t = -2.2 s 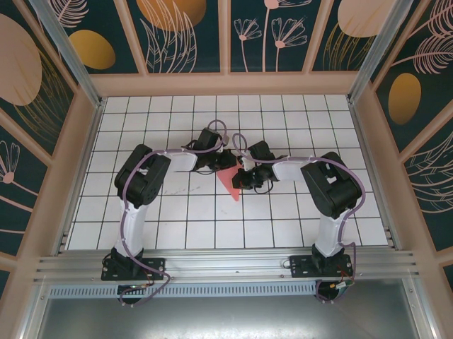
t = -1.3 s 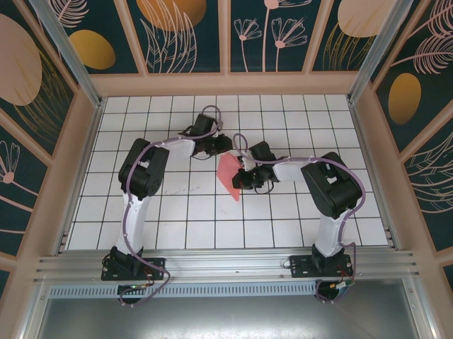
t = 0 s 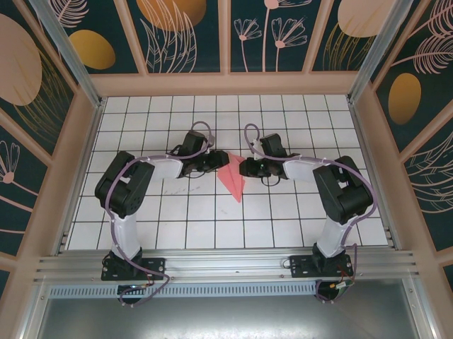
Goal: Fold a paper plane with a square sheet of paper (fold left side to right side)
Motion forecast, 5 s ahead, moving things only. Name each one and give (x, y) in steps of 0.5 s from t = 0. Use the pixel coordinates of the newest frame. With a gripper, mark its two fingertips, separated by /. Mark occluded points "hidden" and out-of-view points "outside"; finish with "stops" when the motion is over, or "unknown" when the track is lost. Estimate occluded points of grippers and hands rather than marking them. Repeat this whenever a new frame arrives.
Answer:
pink folded paper: (232, 174) (233, 174) (232, 161) (230, 125) (234, 121) (234, 122) (234, 124) (238, 131) (243, 139) (247, 153) (252, 168)
robot's left gripper: (221, 164)/(229, 161) (228, 162)/(235, 159) (233, 156)/(234, 156) (228, 108)/(228, 108) (230, 104)/(231, 104) (231, 106)/(231, 106) (230, 110)/(233, 108) (192, 110)/(206, 108) (156, 121)/(173, 116) (158, 123)/(175, 118) (169, 130)/(186, 124)
robot's right gripper: (240, 170)/(243, 170) (243, 170)/(243, 171) (251, 161)/(264, 165) (253, 151)/(258, 152) (241, 144)/(243, 146) (242, 136)/(243, 137) (242, 136)/(243, 136) (248, 132)/(249, 132) (252, 153)/(254, 153) (252, 178)/(254, 176) (238, 183)/(248, 175)

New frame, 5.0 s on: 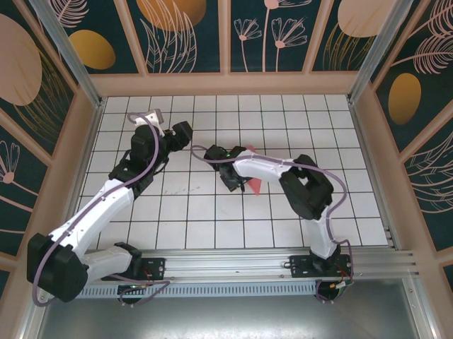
pink folded paper: (252, 169) (251, 168) (251, 168) (247, 169) (239, 175) (240, 178) (240, 180) (240, 182) (238, 183) (234, 184) (229, 185)
robot's left gripper: (170, 131)/(186, 124) (203, 155)/(215, 148) (234, 152)/(244, 147) (238, 155)/(238, 155) (230, 158)/(230, 158) (231, 160)/(232, 160) (231, 163)/(232, 163) (225, 165)/(231, 164) (224, 161)/(234, 165) (229, 192)/(242, 199) (230, 192)/(243, 200)
robot's right gripper: (236, 182)/(248, 175) (257, 160)/(276, 161) (268, 156)/(285, 163) (264, 156)/(280, 162) (250, 156)/(260, 160) (244, 159)/(250, 162) (243, 162)/(246, 163) (248, 164)/(248, 164) (244, 166)/(244, 166) (240, 166)/(240, 166) (239, 167)/(239, 167)

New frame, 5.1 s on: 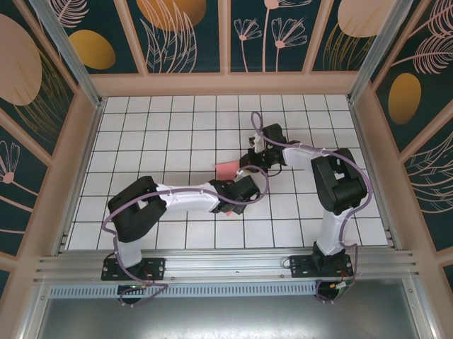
pink folded paper: (229, 185) (231, 184) (233, 184) (236, 181) (238, 180) (240, 179) stops
robot's left gripper: (228, 193)/(241, 200) (228, 194)/(235, 198) (232, 196)/(234, 197) (234, 196)/(235, 196) (233, 193)/(235, 193) (240, 188)/(241, 187) (242, 190)/(243, 190) (241, 191)/(243, 191) (241, 191)/(245, 189) (231, 183)/(238, 179) (237, 182)/(241, 180)
robot's right gripper: (239, 167)/(239, 167) (239, 167)/(239, 167) (237, 165)/(240, 166) (255, 147)/(268, 152) (256, 170)/(270, 174) (246, 172)/(257, 176) (243, 172)/(253, 177) stops

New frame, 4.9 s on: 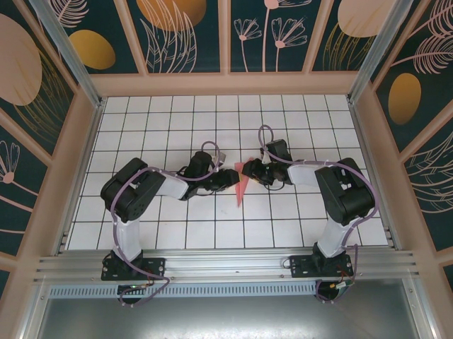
robot's left gripper: (236, 181)/(241, 179) (240, 180)/(240, 180) (239, 182)/(239, 182) (238, 182)/(239, 182) (238, 182)/(239, 182) (239, 182)/(239, 182) (234, 176)/(238, 174) (246, 185)/(249, 184) (245, 191)/(247, 190) stops

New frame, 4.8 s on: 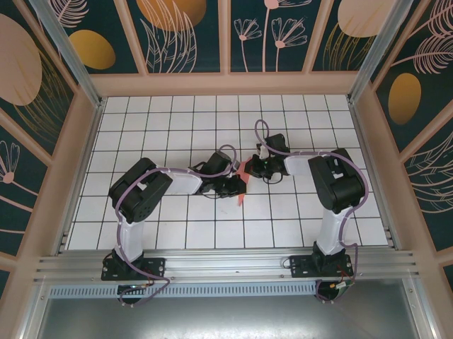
robot's left gripper: (245, 192)/(246, 192) (245, 192)/(246, 191) (245, 191)/(246, 191) (245, 191)/(246, 191) (245, 191)/(246, 191) (245, 191)/(246, 191) (244, 192)/(248, 191) (247, 193)/(251, 191) (246, 198)/(249, 197) (245, 201)/(249, 200) (245, 202)/(249, 201)
robot's right gripper: (245, 171)/(245, 171) (246, 169)/(246, 169) (251, 156)/(252, 156) (258, 157)/(258, 157) (244, 179)/(244, 179) (246, 166)/(246, 166) stops

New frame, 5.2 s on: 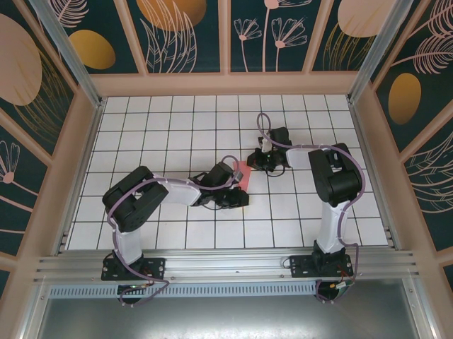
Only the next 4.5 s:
robot's left gripper: (245, 204)/(249, 204) (243, 210)/(246, 209) (249, 193)/(252, 193) (247, 205)/(250, 205) (244, 198)/(248, 197) (209, 165)/(217, 162) (205, 163)/(213, 160) (196, 157)/(206, 154) (196, 158)/(207, 155) (186, 153)/(203, 149)
robot's right gripper: (247, 164)/(247, 164) (247, 164)/(247, 164) (247, 164)/(247, 164) (247, 164)/(247, 164) (247, 161)/(249, 162) (248, 149)/(261, 152) (249, 176)/(250, 177) (247, 172)/(247, 172) (259, 178)/(267, 181) (244, 181)/(259, 182)

